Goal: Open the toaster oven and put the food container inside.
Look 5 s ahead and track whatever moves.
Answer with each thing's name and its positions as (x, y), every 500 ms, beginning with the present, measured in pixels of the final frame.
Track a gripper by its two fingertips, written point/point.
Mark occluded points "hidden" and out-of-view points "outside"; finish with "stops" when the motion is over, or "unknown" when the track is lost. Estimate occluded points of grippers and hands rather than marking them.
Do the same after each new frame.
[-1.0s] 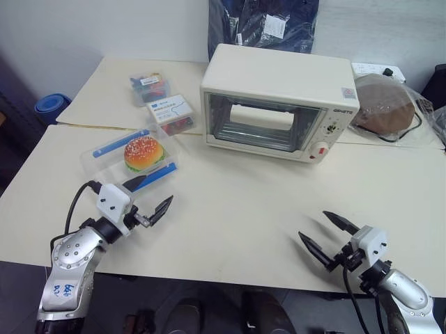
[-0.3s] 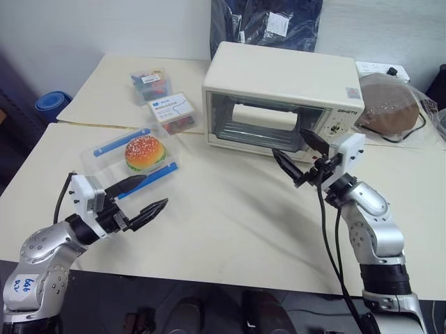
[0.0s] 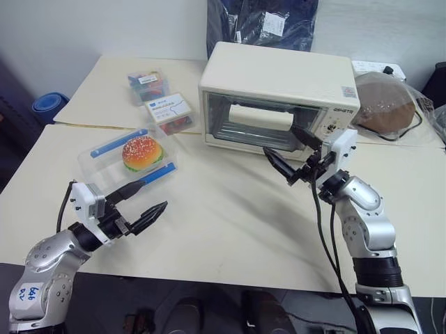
glass toaster oven door with white handle: (263, 127) (254, 148) (254, 150) (248, 166) (245, 174) (249, 175) (243, 174) stops
clear food container with blue clips: (128, 162) (130, 161) (130, 161) (126, 162) (124, 163) (129, 162) (122, 166) (136, 166) (181, 152) (231, 157) (238, 161)
toy hamburger: (143, 154) (144, 153) (144, 153) (140, 154) (139, 154) (143, 153) (137, 158) (141, 159) (158, 146) (207, 148) (253, 161)
left gripper: (146, 181)/(167, 202) (144, 132)/(157, 143) (205, 127)/(206, 129) (208, 153)/(212, 160) (118, 168)/(142, 184) (49, 173)/(78, 172) (84, 170)/(86, 173) (102, 165)/(103, 168) (148, 143)/(148, 148) (203, 145)/(203, 149) (193, 120)/(194, 124)
right gripper: (290, 126)/(263, 147) (280, 167)/(259, 196) (286, 175)/(266, 202) (315, 171)/(291, 196) (305, 166)/(283, 198) (280, 163)/(264, 202) (279, 171)/(264, 210) (289, 179)/(274, 215) (309, 189)/(291, 222) (316, 199)/(294, 230) (312, 202)/(291, 232)

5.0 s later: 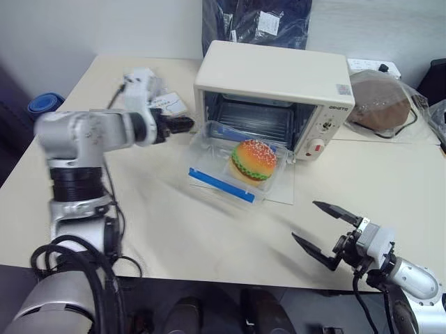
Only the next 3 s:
glass toaster oven door with white handle: (244, 174) (250, 175) (249, 175) (243, 173) (241, 173) (241, 173) (241, 158)
clear food container with blue clips: (238, 161) (243, 162) (248, 146) (254, 121) (252, 116) stops
toy hamburger: (253, 161) (250, 167) (255, 152) (264, 121) (261, 113) stops
left gripper: (193, 120)/(194, 124) (188, 183)/(190, 186) (214, 166)/(216, 169) (218, 147)/(219, 149) (199, 152)/(201, 156) (160, 184)/(163, 223) (166, 159)/(176, 186)
right gripper: (312, 202)/(291, 232) (257, 222)/(255, 230) (255, 184)/(255, 186) (262, 147)/(262, 149) (261, 147)/(260, 150) (304, 193)/(303, 196) (289, 170)/(288, 173)

